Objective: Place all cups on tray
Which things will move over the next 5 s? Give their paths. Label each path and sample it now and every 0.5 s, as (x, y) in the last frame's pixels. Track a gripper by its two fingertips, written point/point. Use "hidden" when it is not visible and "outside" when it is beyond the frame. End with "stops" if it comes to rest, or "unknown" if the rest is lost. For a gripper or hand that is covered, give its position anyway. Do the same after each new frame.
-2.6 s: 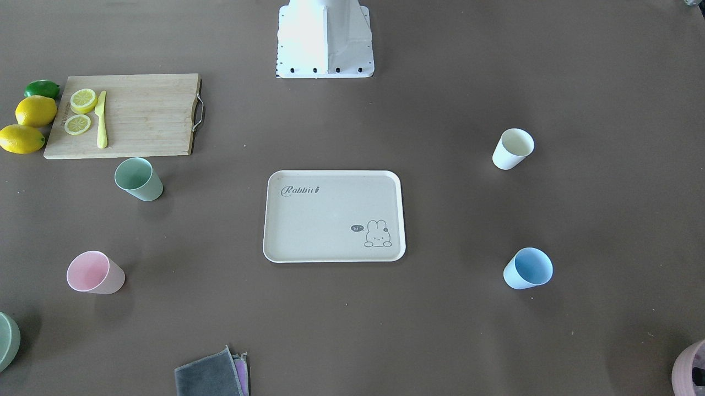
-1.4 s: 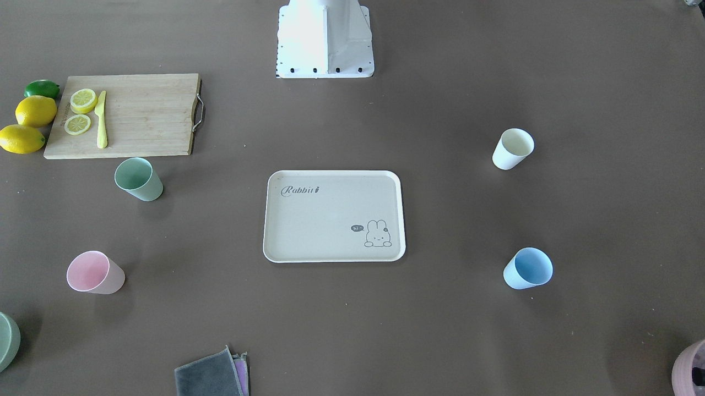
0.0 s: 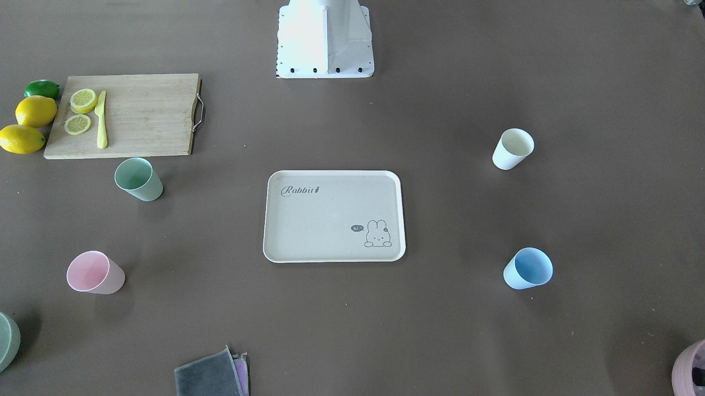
green cup: (139, 179) (139, 179) (139, 179) (139, 179) (139, 179) (139, 179) (154, 180) (207, 183) (255, 186) (268, 198) (279, 207)
robot's left gripper: outside/(704, 133) outside/(704, 133) outside outside outside outside (692, 154)/(654, 152) (603, 151)/(565, 149) (564, 151)/(529, 149) (550, 148)/(519, 145) (532, 147)/(518, 147)
robot's right gripper: outside (50, 168)/(3, 185) (101, 171)/(56, 187) (121, 170)/(81, 185) (132, 173)/(95, 187) (131, 183)/(112, 190) (139, 186)/(138, 186) (195, 186)/(194, 186) (240, 188)/(238, 188) (258, 195)/(257, 195) (266, 215)/(265, 215)

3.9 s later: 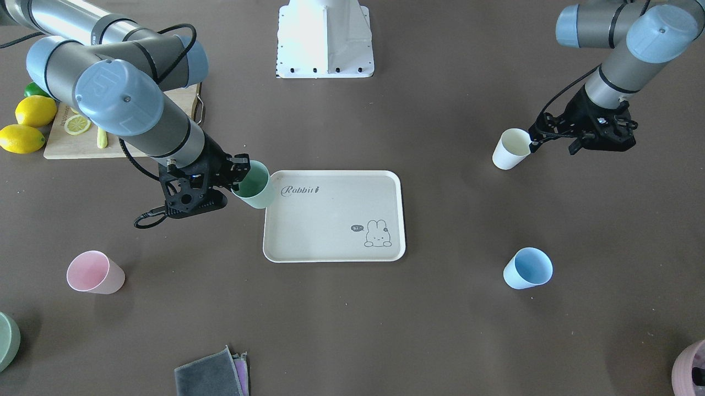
green cup: (253, 185) (267, 197) (279, 208) (282, 203) (284, 199) (283, 197) stops
cream white cup: (512, 148) (512, 148) (509, 150) (476, 161) (443, 173) (412, 182) (381, 190) (373, 192) stops
pink cup: (95, 273) (95, 273) (95, 273) (95, 273) (95, 273) (95, 273) (95, 273) (95, 273) (95, 273) (95, 273) (119, 272)
robot's left gripper: (567, 151)/(531, 149) (551, 148)/(519, 145) (536, 147)/(517, 146) (501, 152)/(500, 152) (448, 174)/(447, 174) (415, 187)/(414, 187) (390, 186)/(387, 186) (410, 191)/(379, 193) (450, 202)/(409, 204) (506, 219)/(461, 220) (575, 250)/(527, 250)
robot's right gripper: (236, 187)/(235, 187) (257, 193)/(255, 193) (265, 214)/(264, 214) (273, 208)/(272, 208) (270, 200)/(268, 201) (268, 193)/(260, 194) (237, 198)/(197, 205) (150, 245)/(103, 253) (99, 272)/(51, 279) (96, 275)/(54, 279) (92, 273)/(76, 275)

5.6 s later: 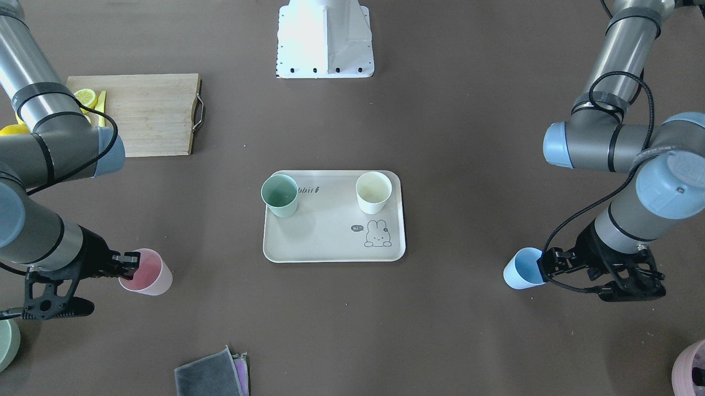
pink cup: (145, 272) (187, 266) (223, 251) (258, 236) (286, 225) stops
blue cup: (528, 268) (528, 268) (481, 256) (429, 243) (386, 231) (377, 228) (371, 225) stops
robot's left gripper: (587, 273)/(544, 275) (569, 267)/(533, 266) (524, 265)/(520, 265) (430, 239)/(429, 239) (389, 225)/(387, 225) (450, 233)/(418, 230) (573, 231)/(531, 222) (672, 200)/(627, 189) outside/(661, 159) outside/(667, 155) outside/(667, 153)
robot's right gripper: (128, 275)/(127, 275) (189, 265)/(188, 265) (237, 244)/(236, 244) (269, 228)/(268, 228) (278, 228)/(260, 229) (228, 234)/(185, 238) (111, 245)/(66, 253) outside outside outside outside

